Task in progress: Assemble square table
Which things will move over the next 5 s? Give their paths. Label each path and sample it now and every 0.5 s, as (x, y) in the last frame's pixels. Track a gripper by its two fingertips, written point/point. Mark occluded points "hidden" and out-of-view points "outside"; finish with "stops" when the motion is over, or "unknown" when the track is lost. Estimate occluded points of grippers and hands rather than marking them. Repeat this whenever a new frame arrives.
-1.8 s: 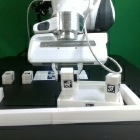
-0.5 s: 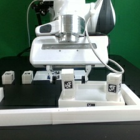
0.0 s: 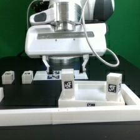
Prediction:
white table leg: (68, 84) (68, 84) (68, 84) (68, 84) (69, 84) (71, 84) (73, 85) (75, 85) (77, 85) stops
white square tabletop: (91, 96) (91, 96) (91, 96) (91, 96) (92, 96) (94, 96) (95, 95) stops
white table leg: (114, 87) (114, 87) (114, 87) (114, 87) (114, 87) (116, 86) (119, 85) stops
gripper: (53, 74)/(79, 73) (53, 73)/(79, 72) (55, 76)/(81, 73) (56, 79)/(82, 75) (60, 78)/(77, 76) (62, 78)/(74, 77) (66, 78)/(77, 78) (68, 77)/(77, 79) (73, 76)/(78, 80) (73, 75)/(82, 82) (68, 76)/(88, 80)

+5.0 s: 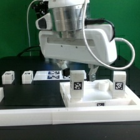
gripper: (68, 76)/(88, 80) (67, 80)/(93, 79) (65, 82)/(91, 80) (70, 82)/(85, 80) (70, 81)/(82, 80) (69, 82)/(80, 82) (72, 81)/(79, 84) (71, 80)/(81, 84) (68, 81)/(91, 83) (65, 83)/(92, 82) (64, 85)/(90, 80)

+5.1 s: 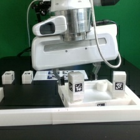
gripper: (64, 85)/(90, 80) (69, 84)/(83, 81) (70, 84)/(81, 82) (69, 83)/(81, 83) (70, 83)/(80, 84) (72, 82)/(79, 85) (73, 82)/(77, 85) (69, 81)/(83, 86) (65, 83)/(88, 85) (65, 84)/(92, 83) (63, 85)/(89, 82)

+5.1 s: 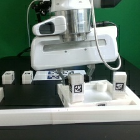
gripper: (66, 85)/(86, 82) (70, 84)/(82, 83) (70, 84)/(82, 84) (71, 84)/(80, 85) (73, 83)/(78, 86) (70, 82)/(84, 87) (66, 83)/(90, 85) (65, 85)/(92, 84) (67, 85)/(92, 83) (72, 85)/(84, 84) (71, 84)/(83, 84)

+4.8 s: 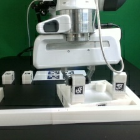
gripper: (71, 85)/(84, 84) (70, 84)/(82, 85) (72, 84)/(80, 86) (75, 84)/(79, 87) (72, 83)/(83, 88) (67, 84)/(90, 87) (65, 85)/(92, 85) (63, 86)/(90, 84) (70, 86)/(84, 84) (71, 85)/(83, 85) (71, 84)/(82, 85)

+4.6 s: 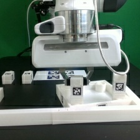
white square tabletop: (94, 97) (96, 98) (98, 98) (99, 98) stops
white table leg: (119, 86) (121, 87) (122, 88) (124, 88) (123, 89) (123, 89) (123, 89) (123, 89) (123, 89) (122, 89) (122, 89)
gripper: (71, 85)/(83, 85) (71, 84)/(81, 86) (73, 84)/(80, 86) (76, 83)/(79, 86) (73, 82)/(83, 88) (68, 83)/(89, 87) (67, 84)/(93, 85) (65, 85)/(92, 84) (72, 85)/(84, 85) (71, 85)/(83, 85) (70, 85)/(82, 85)

